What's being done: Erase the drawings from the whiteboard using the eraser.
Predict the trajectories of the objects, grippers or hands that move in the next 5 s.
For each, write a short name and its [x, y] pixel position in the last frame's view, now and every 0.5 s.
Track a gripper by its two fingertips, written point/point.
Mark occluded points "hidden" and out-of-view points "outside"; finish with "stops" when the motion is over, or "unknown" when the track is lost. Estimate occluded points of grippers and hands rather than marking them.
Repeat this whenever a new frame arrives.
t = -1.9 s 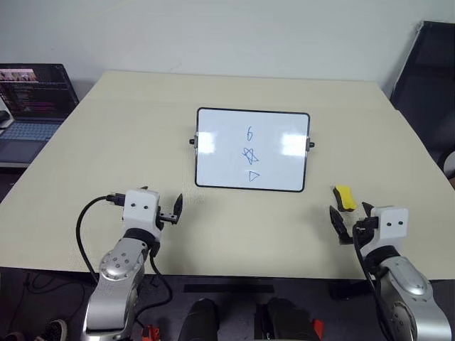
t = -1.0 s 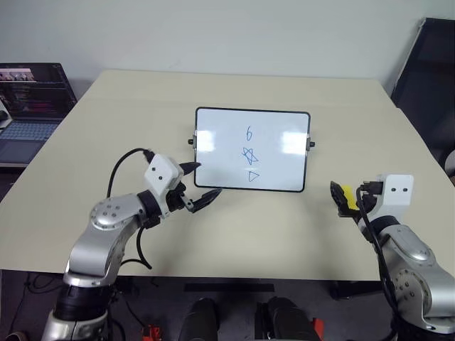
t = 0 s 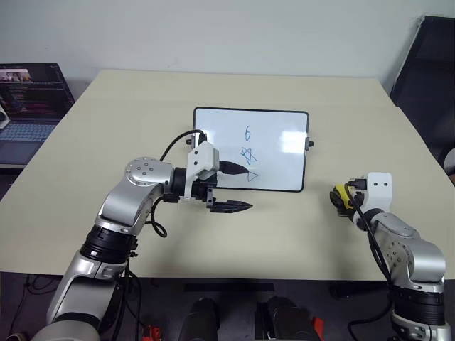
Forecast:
yellow and black eraser: [345, 198] [338, 188] [298, 147] [256, 128] [251, 126] [256, 128] [258, 136] [264, 136] [284, 181] [276, 174] [253, 146]
left gripper: [250, 172]/[253, 205] [225, 176]/[235, 206] [196, 159]/[215, 183] [193, 147]/[215, 170] [195, 148]/[217, 171] [196, 152]/[218, 174] [196, 154]/[218, 177] [191, 153]/[213, 174] [177, 170]/[200, 188] [184, 174]/[205, 193] [194, 172]/[214, 193]
right gripper: [334, 188]/[355, 190] [326, 181]/[346, 182] [285, 144]/[303, 140] [246, 129]/[262, 121] [243, 130]/[258, 121] [248, 133]/[263, 123] [251, 141]/[265, 131] [252, 137]/[270, 129] [269, 180]/[288, 174] [263, 174]/[280, 168] [243, 149]/[259, 140]

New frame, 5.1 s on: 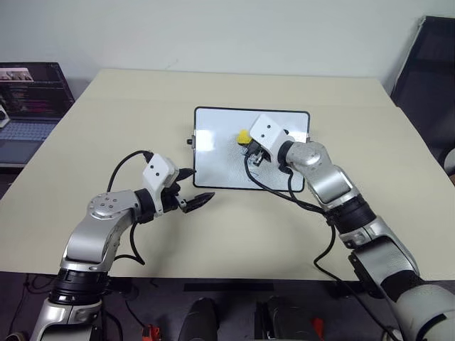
yellow and black eraser: [248, 140] [249, 144] [250, 146] [248, 157] [256, 151] [262, 157] [258, 163] [262, 165] [272, 167] [283, 168] [282, 192]
left gripper: [196, 171]/[215, 193] [196, 171]/[216, 193] [199, 172]/[218, 194] [200, 172]/[219, 194] [202, 173]/[220, 195] [203, 173]/[222, 195] [204, 175]/[222, 197] [204, 176]/[222, 199] [199, 176]/[217, 199] [195, 176]/[213, 198] [192, 179]/[211, 202]
right gripper: [239, 143]/[255, 134] [240, 148]/[255, 138] [242, 150]/[256, 141] [241, 162]/[254, 150] [249, 156]/[262, 145] [255, 162]/[268, 151] [251, 168]/[264, 157] [254, 170]/[267, 159] [261, 169]/[277, 160] [268, 168]/[287, 161] [266, 191]/[284, 184]

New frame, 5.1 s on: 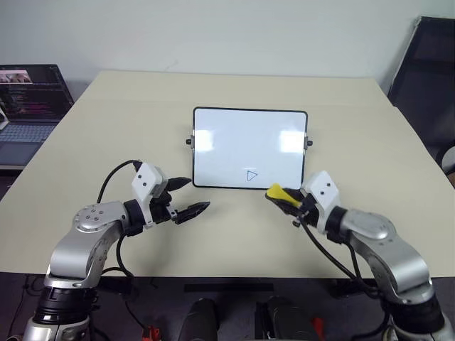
yellow and black eraser: [282, 197] [254, 161] [256, 168] [258, 176] [263, 170] [264, 170] [259, 175] [256, 181] [279, 180] [301, 178] [324, 186]
left gripper: [192, 180]/[210, 202] [200, 188]/[216, 214] [201, 188]/[217, 215] [202, 188]/[217, 215] [202, 188]/[218, 215] [203, 188]/[218, 215] [202, 188]/[218, 215] [202, 189]/[218, 215] [211, 179]/[225, 206] [219, 169]/[233, 197] [247, 168]/[254, 200]
right gripper: [265, 195]/[284, 188] [246, 165]/[259, 155] [249, 173]/[262, 162] [251, 181]/[264, 170] [256, 174]/[270, 164] [257, 174]/[270, 164] [252, 180]/[265, 169] [250, 187]/[262, 175] [270, 182]/[285, 174] [291, 177]/[308, 173] [313, 181]/[332, 180]

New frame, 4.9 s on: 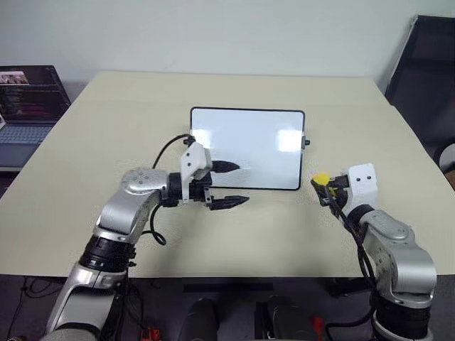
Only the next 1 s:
yellow and black eraser: [323, 185] [331, 189] [330, 193]
left gripper: [240, 167]/[250, 198] [272, 173]/[274, 207] [268, 177]/[272, 210]
right gripper: [311, 180]/[330, 179] [321, 183]/[340, 183] [319, 185]/[341, 185]

